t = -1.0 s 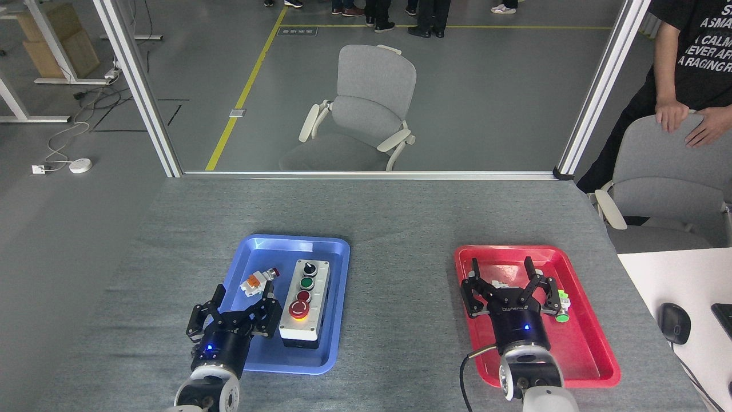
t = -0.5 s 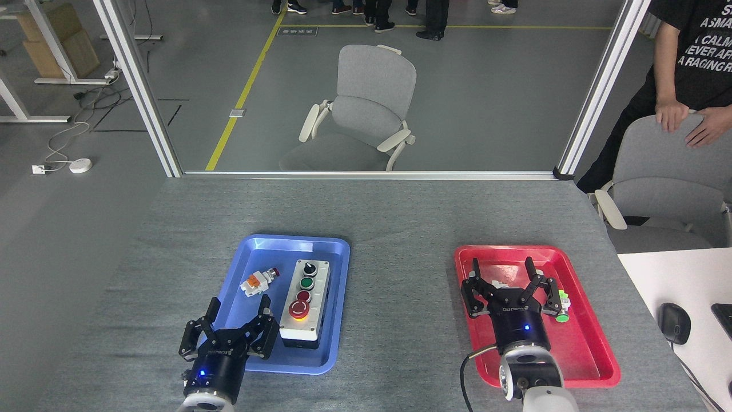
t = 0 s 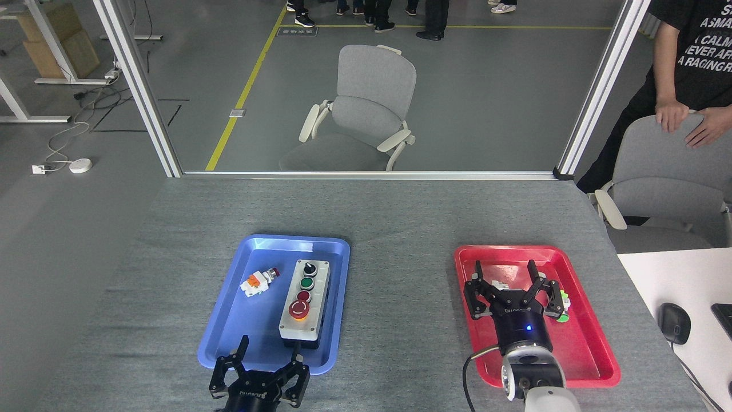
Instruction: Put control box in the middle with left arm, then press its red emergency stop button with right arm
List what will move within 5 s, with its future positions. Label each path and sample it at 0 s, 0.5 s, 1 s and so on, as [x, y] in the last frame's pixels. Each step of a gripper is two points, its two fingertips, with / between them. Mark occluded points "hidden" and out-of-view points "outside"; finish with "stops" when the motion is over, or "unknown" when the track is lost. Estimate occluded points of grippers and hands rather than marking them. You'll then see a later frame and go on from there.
grey control box with buttons: [304, 302] [304, 302] [304, 302] [305, 300] [305, 298] [305, 298] [307, 296] [304, 291] [291, 272] [361, 287] [399, 304]
robot's left gripper: [245, 336]/[293, 339] [258, 335]/[304, 338] [276, 327]/[321, 331] [279, 330]/[324, 335] [277, 326]/[320, 330] [279, 318]/[321, 320] [284, 310]/[320, 310] [301, 306]/[301, 306] [287, 285]/[287, 285] [369, 290]/[369, 290] [391, 319]/[391, 319]

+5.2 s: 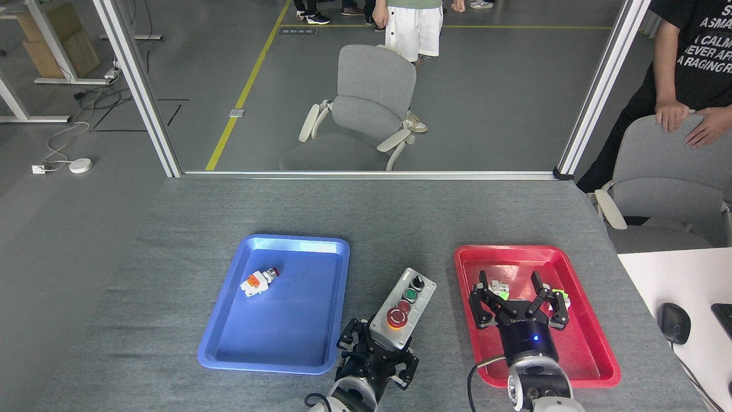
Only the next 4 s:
robot's left gripper: [393, 322]/[393, 322] [376, 317]/[412, 339] [375, 338]/[415, 361] [318, 330]/[361, 348] [224, 288]/[274, 292] [180, 278]/[229, 272] [178, 279]/[228, 272] [180, 279]/[229, 272] [176, 274]/[226, 267]
robot's right gripper: [530, 272]/[483, 272] [523, 272]/[476, 273] [514, 271]/[468, 274] [493, 268]/[460, 272] [435, 286]/[435, 286] [406, 306]/[406, 306] [393, 324]/[393, 324] [426, 299]/[411, 305] [529, 278]/[483, 279]

